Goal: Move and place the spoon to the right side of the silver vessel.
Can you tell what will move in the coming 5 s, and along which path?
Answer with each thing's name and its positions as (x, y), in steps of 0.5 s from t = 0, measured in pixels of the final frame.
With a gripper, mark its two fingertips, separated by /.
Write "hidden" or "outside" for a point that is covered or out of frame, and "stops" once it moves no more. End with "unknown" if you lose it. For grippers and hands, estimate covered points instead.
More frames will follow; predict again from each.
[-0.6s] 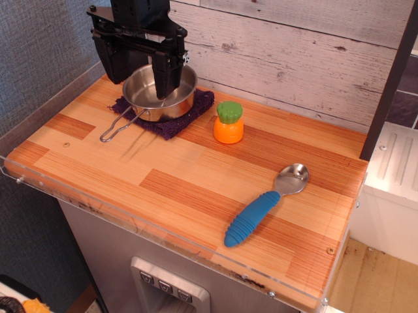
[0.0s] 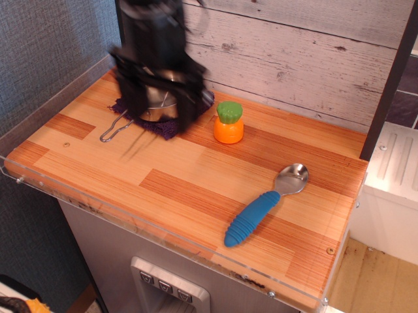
spoon with blue handle: (266, 205) (266, 205) (266, 205) (264, 204) (255, 199) (242, 163) (155, 103) (76, 95) (61, 100) (62, 107) (72, 114)
black robot gripper: (136, 116)/(186, 128) (164, 149)/(212, 167) (192, 182)/(238, 205) (216, 210)/(257, 236) (223, 220)/(249, 236) (205, 186)/(232, 201) (120, 124)/(145, 138) (44, 112)/(68, 122) (29, 115)/(52, 126) (29, 121)/(51, 133) (40, 128)/(60, 140)

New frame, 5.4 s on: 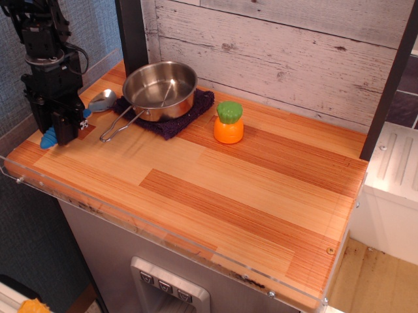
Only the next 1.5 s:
black robot gripper: (45, 132)/(65, 143) (41, 127)/(71, 143) (54, 105)/(92, 122) (111, 100)/(154, 114)

